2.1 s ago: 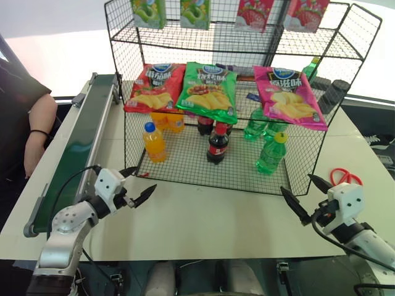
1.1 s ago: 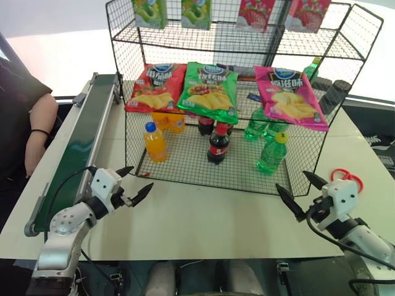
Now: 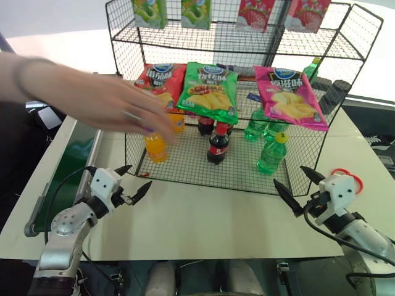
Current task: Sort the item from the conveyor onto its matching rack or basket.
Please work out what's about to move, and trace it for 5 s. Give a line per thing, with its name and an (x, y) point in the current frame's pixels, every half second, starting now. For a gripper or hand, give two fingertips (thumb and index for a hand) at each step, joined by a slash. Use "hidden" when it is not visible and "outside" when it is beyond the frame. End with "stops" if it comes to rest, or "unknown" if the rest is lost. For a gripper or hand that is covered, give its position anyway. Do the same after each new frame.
green soda bottle with yellow cap: (272, 154) (272, 154) (262, 160) (155, 111) (70, 61) (95, 63) (90, 71) (86, 80) (80, 92) (73, 104) (66, 118)
left gripper: (132, 165)/(152, 181) (132, 165)/(152, 181) (132, 165)/(152, 180) (132, 164)/(152, 179) (130, 163)/(151, 178) (126, 162)/(148, 176) (110, 159)/(136, 169) (55, 159)/(91, 158) (50, 165)/(85, 162) (45, 168)/(81, 163) (40, 169)/(75, 162)
right gripper: (273, 179)/(300, 166) (273, 179)/(300, 166) (273, 178)/(300, 164) (272, 177)/(299, 163) (271, 176)/(298, 162) (268, 175)/(293, 161) (263, 174)/(287, 160) (236, 174)/(257, 156) (206, 183)/(223, 158) (197, 189)/(213, 162) (198, 191)/(214, 166)
human hand: (151, 134)/(177, 141) (275, 162)/(297, 148) (260, 157)/(284, 141) (144, 98)/(164, 89) (52, 42)/(67, 39) (76, 58)/(85, 51) (44, 102)/(54, 79) outside outside outside outside

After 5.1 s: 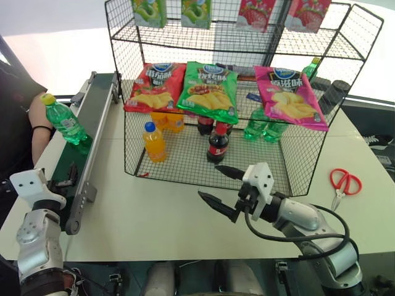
green soda bottle with yellow cap: (65, 121) (55, 139) (47, 153) (80, 154) (160, 155) (200, 169) (228, 165) (265, 157) (270, 154) (273, 152) (273, 152)
left gripper: (39, 169)/(74, 162) (40, 165)/(74, 158) (39, 165)/(71, 158) (74, 161)/(102, 158) (152, 160)/(175, 172) (193, 166)/(207, 192) (192, 165)/(205, 192) (182, 161)/(197, 184) (185, 160)/(200, 183) (182, 159)/(197, 182) (170, 157)/(186, 178)
right gripper: (198, 191)/(214, 166) (194, 189)/(210, 163) (193, 187)/(208, 160) (195, 188)/(210, 161) (195, 186)/(211, 160) (192, 184)/(211, 159) (214, 173)/(237, 158) (251, 157)/(276, 152) (257, 150)/(283, 150) (262, 151)/(290, 151) (262, 165)/(290, 157)

